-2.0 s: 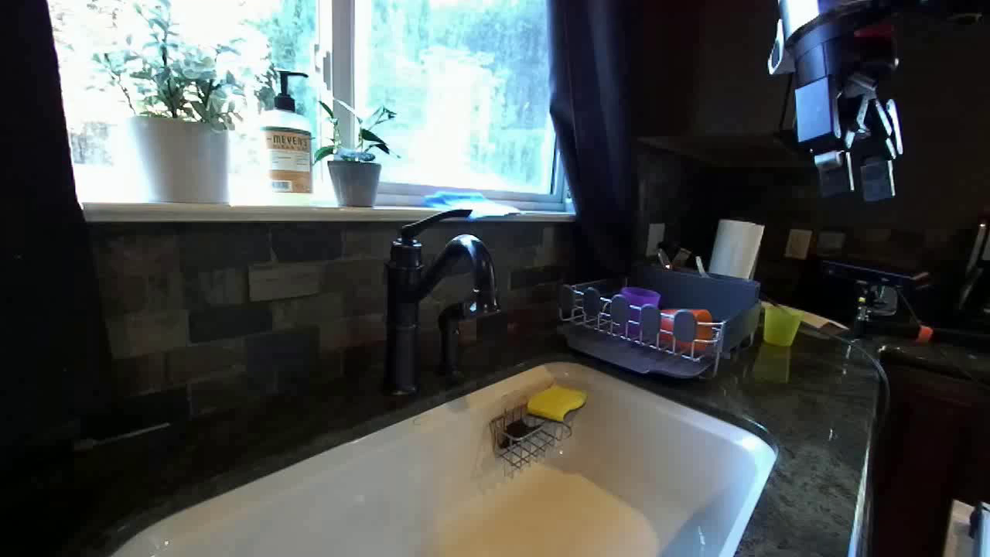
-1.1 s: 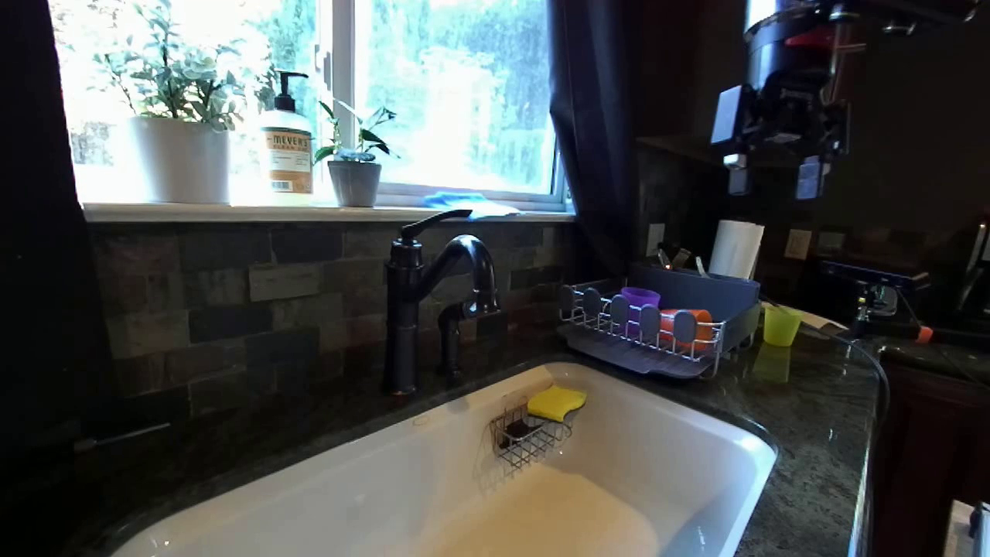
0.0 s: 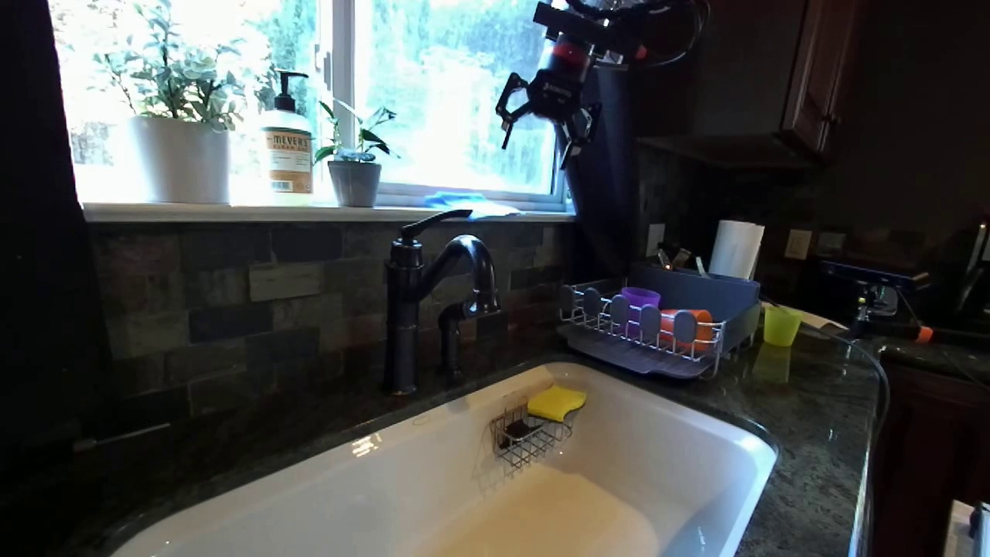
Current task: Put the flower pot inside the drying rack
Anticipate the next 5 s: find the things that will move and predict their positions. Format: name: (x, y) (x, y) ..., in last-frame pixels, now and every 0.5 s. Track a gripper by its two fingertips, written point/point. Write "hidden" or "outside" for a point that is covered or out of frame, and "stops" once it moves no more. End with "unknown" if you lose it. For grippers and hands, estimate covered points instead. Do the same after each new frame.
black robot gripper: (504, 147)/(562, 167) (490, 142)/(548, 166) (476, 138)/(534, 166) (439, 143)/(495, 171) (401, 149)/(457, 176) (384, 150)/(429, 177) (377, 154)/(414, 179) (373, 158)/(403, 180) (374, 158)/(397, 178) (374, 159)/(391, 175) (376, 157)/(388, 170)

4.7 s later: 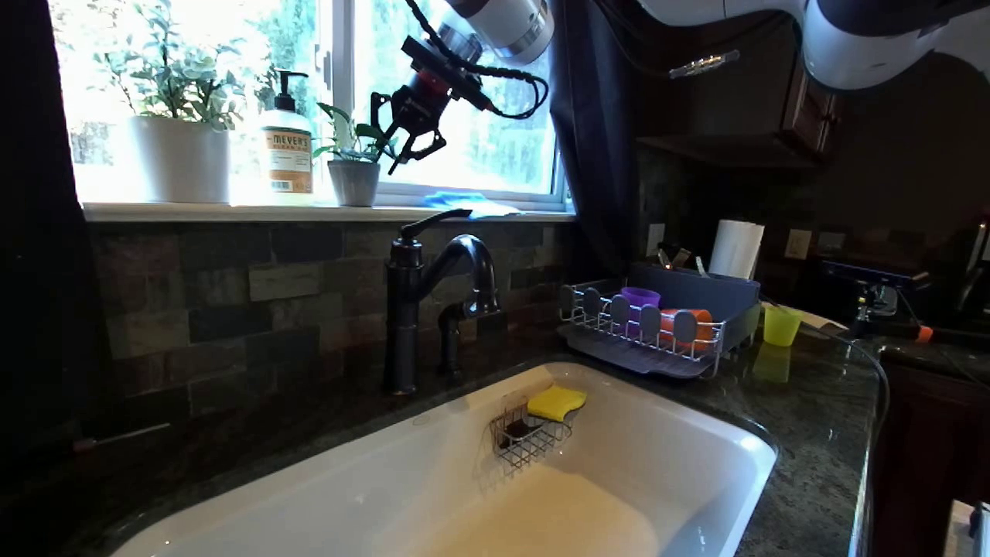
small gray flower pot with plant: (353, 164) (355, 159) (357, 153) (436, 138) (514, 123) (588, 138) (619, 151) (639, 162) (682, 188) (694, 212) (681, 219)
black robot gripper: (374, 159)/(388, 173) (377, 155)/(388, 168) (381, 152)/(388, 162) (455, 131)/(463, 140) (530, 110)/(538, 118) (601, 123)/(609, 130) (631, 135)/(639, 142) (652, 147)/(660, 153) (695, 173)/(703, 179) (707, 199)/(715, 205) (695, 208)/(702, 213)

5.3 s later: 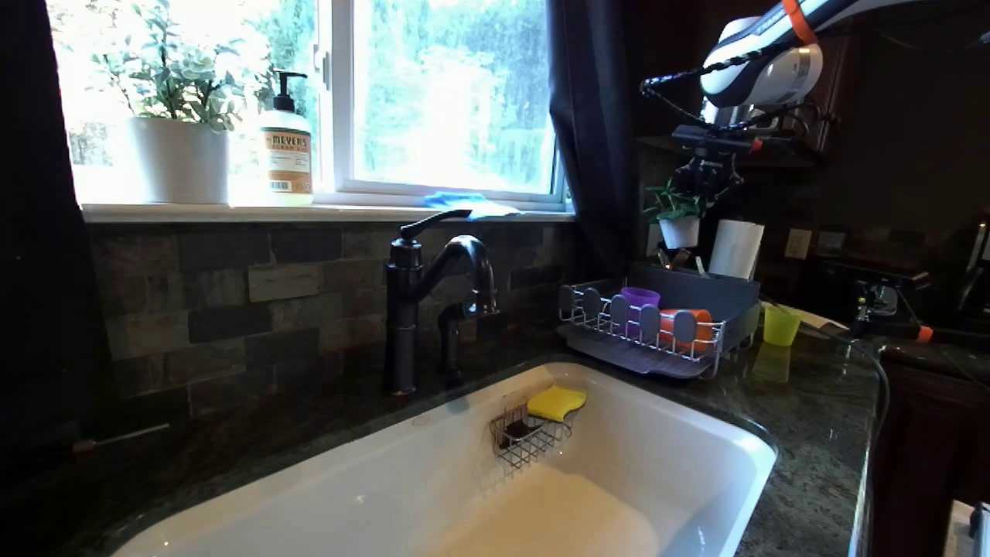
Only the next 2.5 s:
small gray flower pot with plant: (676, 218) (655, 227) (659, 256) (667, 270) (668, 283) (667, 290)
black robot gripper: (688, 207)/(696, 213) (669, 223)/(677, 230) (674, 258)/(682, 264) (682, 272)/(690, 278) (682, 283)/(691, 288) (675, 284)/(693, 294)

